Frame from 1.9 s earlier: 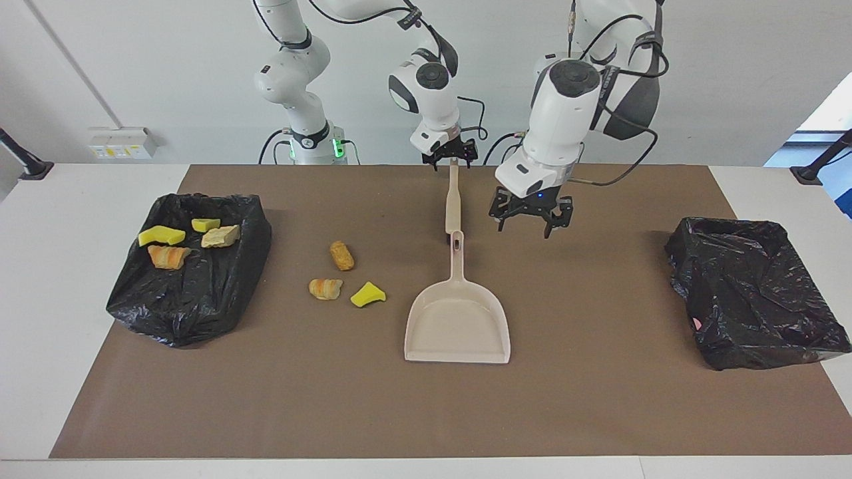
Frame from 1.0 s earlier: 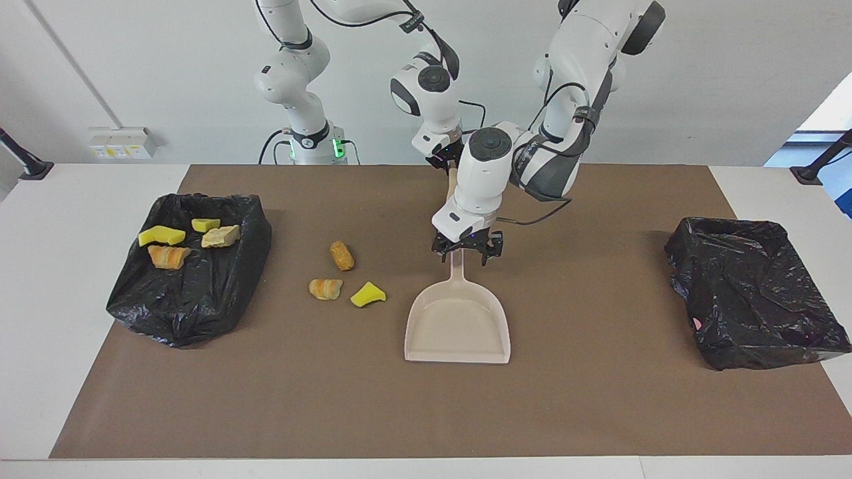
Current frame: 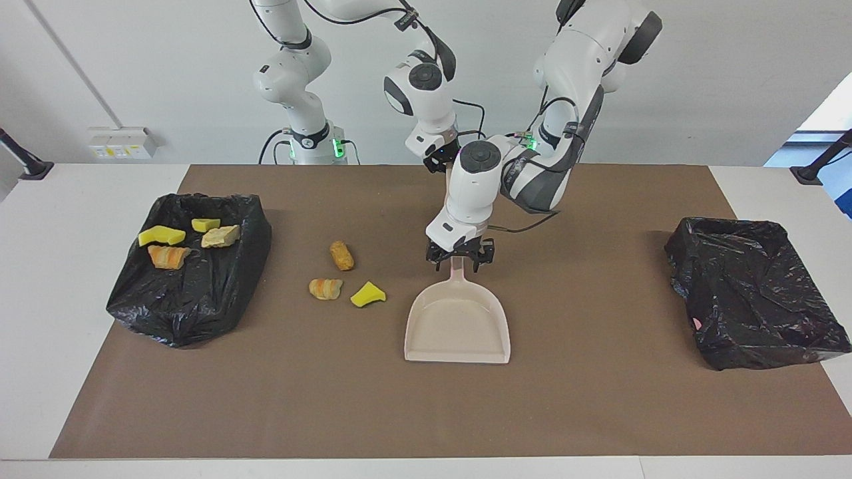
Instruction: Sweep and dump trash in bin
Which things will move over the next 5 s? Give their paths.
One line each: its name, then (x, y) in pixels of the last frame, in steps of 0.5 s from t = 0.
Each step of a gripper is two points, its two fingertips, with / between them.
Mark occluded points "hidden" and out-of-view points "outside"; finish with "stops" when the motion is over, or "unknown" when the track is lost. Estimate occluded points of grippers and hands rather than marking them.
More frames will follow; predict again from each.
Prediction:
beige dustpan: (457, 315) (458, 316) (468, 322) (470, 314) (471, 309) (471, 304) (471, 301) (468, 292) (460, 277) (453, 269) (450, 266)
beige hand brush: (450, 208) (449, 210) (448, 212) (446, 214) (446, 215) (446, 216) (448, 218) (445, 210) (399, 201) (344, 217) (329, 228)
robot's left gripper: (439, 270)/(473, 271) (450, 270)/(464, 270) (468, 273)/(481, 274) (493, 266)/(505, 271) (508, 268)/(518, 276) (520, 271)/(527, 281) (519, 271)/(525, 280) (518, 267)/(523, 277) (506, 255)/(510, 266) (498, 247)/(501, 256) (494, 246)/(498, 255)
robot's right gripper: (452, 176)/(455, 176) (450, 179)/(453, 179) (449, 180)/(455, 179) (445, 180)/(460, 178) (445, 180)/(464, 178) (444, 183)/(462, 182) (448, 185)/(457, 184) (447, 176)/(456, 175) (398, 164)/(408, 164) (338, 178)/(347, 179) (307, 191)/(317, 192)

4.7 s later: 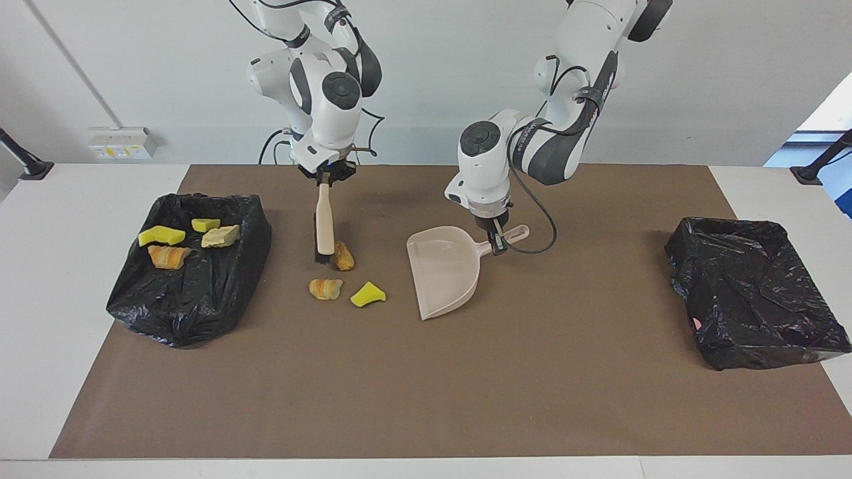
beige hand brush: (324, 224) (333, 230) (343, 237) (390, 229) (409, 224) (332, 245) (302, 270) (341, 266) (392, 248) (415, 238) (392, 245)
brown bread roll: (342, 255) (351, 255) (360, 254) (411, 247) (454, 255) (464, 264) stops
small striped croissant: (325, 289) (325, 289) (325, 289) (325, 289) (325, 289) (325, 289) (325, 289) (361, 283) (412, 274) (442, 258) (445, 257)
yellow and green sponge piece: (367, 294) (367, 294) (367, 294) (367, 294) (367, 294) (367, 294) (367, 294) (374, 295) (407, 298) stops
robot's right gripper: (321, 184)/(331, 185) (312, 192)/(322, 192) (331, 200)/(340, 199) (383, 195)/(392, 192) (409, 185)/(417, 182) (324, 204)/(334, 203) (293, 230)/(303, 229) (330, 227)/(339, 226) (381, 210)/(389, 208) (406, 198)/(414, 195) (379, 204)/(388, 201)

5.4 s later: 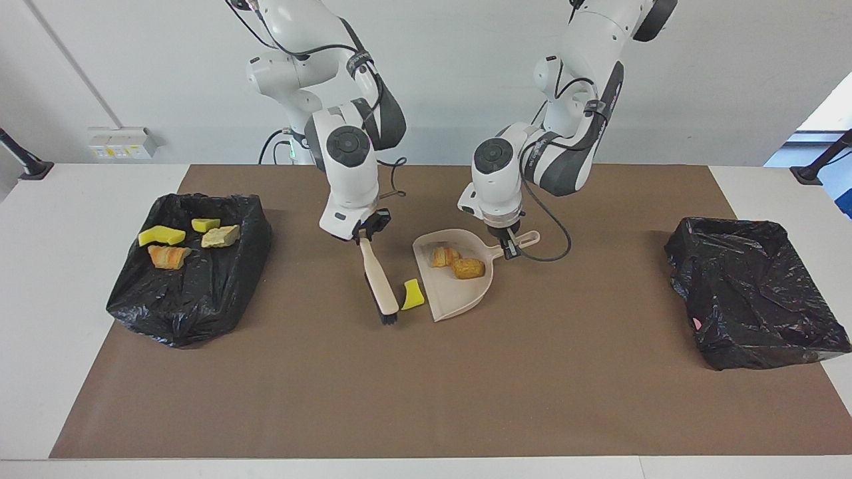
beige dustpan: (457, 269) (458, 269) (460, 267) (465, 268) (497, 273) (546, 278) (619, 271) (720, 251) (789, 249) (816, 261) (822, 255)
beige hand brush: (378, 282) (418, 268) (412, 256) (380, 223) (406, 195) (416, 200) (420, 207) stops
brown bread roll: (467, 267) (469, 267) (470, 267) (475, 268) (507, 274) (554, 278) (626, 271) (725, 250) (790, 245) (782, 261) (733, 267)
small striped croissant: (445, 257) (446, 256) (448, 254) (453, 253) (484, 258) (529, 263) (596, 254) (685, 234) (749, 232) (755, 247) (722, 254)
yellow and green sponge piece: (413, 295) (436, 274) (437, 273) (441, 272) (472, 277) (520, 283) (593, 276) (691, 254) (754, 252) (761, 274) (753, 289)
robot's left gripper: (505, 249)/(509, 259) (506, 249)/(510, 259) (508, 251)/(512, 260) (514, 254)/(518, 264) (550, 258)/(554, 269) (597, 260)/(602, 271) (676, 250)/(684, 261) (783, 224)/(795, 234) outside outside outside
robot's right gripper: (359, 241)/(368, 238) (399, 231)/(407, 228) (398, 218)/(408, 216) (375, 179)/(386, 178) (401, 157)/(410, 157) (416, 165)/(425, 165) (419, 174)/(428, 174) stops

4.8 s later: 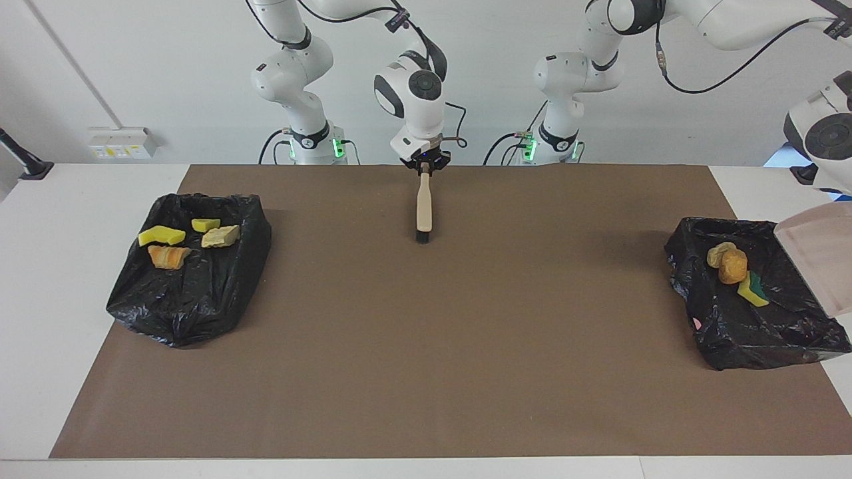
beige dustpan: (827, 254) (811, 257) (773, 270) (684, 300) (584, 322) (515, 321) (469, 321) (439, 322) stops
robot's left gripper: outside outside outside (729, 249)/(743, 258) (605, 268)/(619, 274) (516, 267)/(529, 268) (459, 264)/(472, 265) (434, 275)/(446, 276) (423, 272)/(455, 275) (442, 269)/(482, 270) (497, 267)/(539, 266)
robot's right gripper: (421, 174)/(431, 175) (414, 171)/(445, 172) (408, 183)/(441, 183) (340, 193)/(380, 192) (266, 170)/(311, 171) (206, 158)/(254, 158) (186, 160)/(234, 158) (184, 149)/(233, 150) stops

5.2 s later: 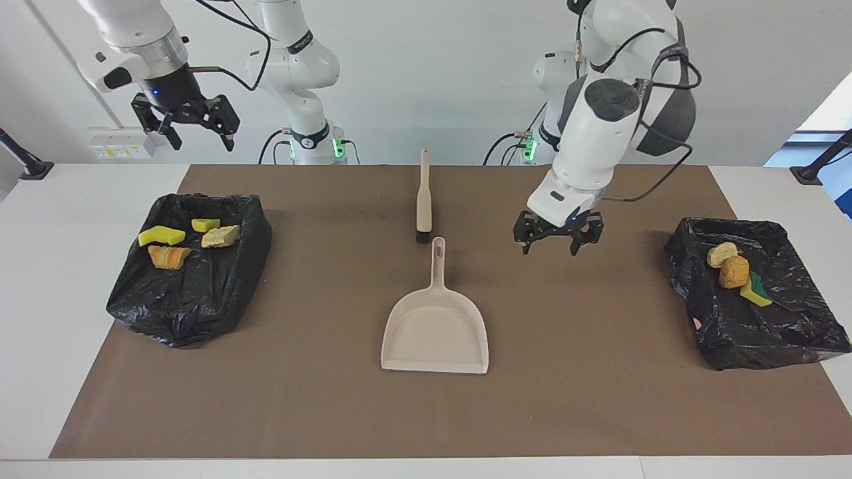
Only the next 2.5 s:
robot's left gripper: (528, 252)/(572, 252) (614, 200)/(663, 203) (643, 165)/(693, 168) (651, 156)/(701, 158) stops

